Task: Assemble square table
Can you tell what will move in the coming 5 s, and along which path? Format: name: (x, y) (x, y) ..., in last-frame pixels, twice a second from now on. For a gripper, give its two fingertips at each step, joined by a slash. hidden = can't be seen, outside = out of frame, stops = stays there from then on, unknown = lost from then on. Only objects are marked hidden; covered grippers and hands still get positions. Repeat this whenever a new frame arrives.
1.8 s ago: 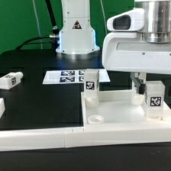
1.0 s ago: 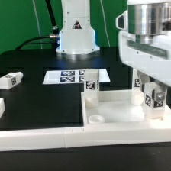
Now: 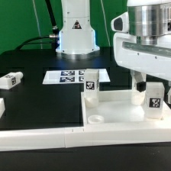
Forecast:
gripper: (143, 91)/(168, 100) (139, 94)/outside (145, 94)/(167, 96) (147, 94)/(158, 98) (153, 93)/(154, 99) (146, 92)/(165, 102) (138, 95)/(169, 99) (141, 96)/(169, 97) (142, 97)/(154, 100) (147, 95)/(149, 100) (146, 92)/(163, 101)

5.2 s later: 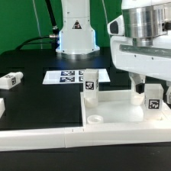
white tagged table leg: (153, 104) (154, 104) (153, 104) (153, 103) (153, 104) (149, 104) (145, 104) stops
white tagged table leg: (91, 86) (91, 86) (91, 86) (91, 86) (91, 86) (91, 81) (90, 84) stops
white tagged table leg: (138, 85) (138, 85) (138, 85) (139, 85) (138, 84) (138, 81) (137, 84) stops
white square tabletop: (121, 110) (121, 110) (121, 110) (122, 110) (121, 110) (118, 107) (116, 109) stops
gripper: (143, 93)/(167, 100) (137, 96)/outside (145, 96)/(167, 97) (147, 95)/(160, 98) (153, 95)/(157, 100) (151, 94)/(150, 101) (150, 92)/(146, 104) (151, 72)/(148, 83) (150, 73)/(147, 84) (125, 53)/(125, 59) (121, 55)/(127, 60)

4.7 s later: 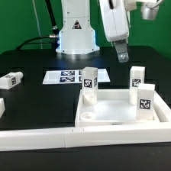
gripper: (125, 53)/(124, 60) (112, 58)/(124, 61) (59, 55)/(79, 54) (56, 56)/(80, 53) (24, 62)/(46, 61) (18, 63)/(40, 62) outside/(15, 70) outside/(14, 71) outside/(5, 79) outside/(16, 75) outside/(16, 76)

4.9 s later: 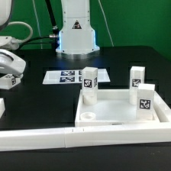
white tagged table leg: (10, 80) (10, 80) (11, 81) (13, 82) (13, 82) (13, 76) (13, 61) (26, 50) (38, 47) (53, 48) (85, 56)
gripper: outside/(17, 75) (1, 76)/(16, 79) (7, 78)/(20, 81) (10, 79)/(16, 80) (10, 79)/(16, 80) (10, 75)/(17, 77) (11, 55)/(19, 55) (23, 51)/(32, 52) (33, 46)/(43, 47) (50, 45)/(60, 46) (84, 52)/(95, 52)

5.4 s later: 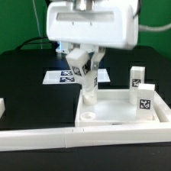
white tagged table leg: (81, 69) (84, 79) (90, 82) (97, 82) (97, 85) (88, 90) (92, 93) (91, 94) (89, 96) (87, 98) (85, 100)
gripper: (79, 68)/(90, 70) (80, 80)/(92, 84) (91, 71)/(104, 73) (92, 69)/(105, 72) (96, 84)/(108, 87) (84, 87)/(97, 91) (90, 90)/(103, 94) (89, 91)/(101, 94) (88, 92)/(100, 96) (86, 91)/(103, 97) (80, 89)/(109, 98)

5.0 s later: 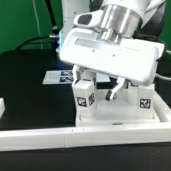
gripper: (80, 89)/(109, 98) (80, 89)/(109, 99) (77, 65)/(108, 70) (50, 48)/(81, 50) (62, 62)/(91, 67) (62, 63)/(91, 69) (74, 72)/(104, 72) (62, 84)/(91, 87) (64, 87)/(85, 90) (70, 87)/(78, 90) (80, 87)/(79, 92)

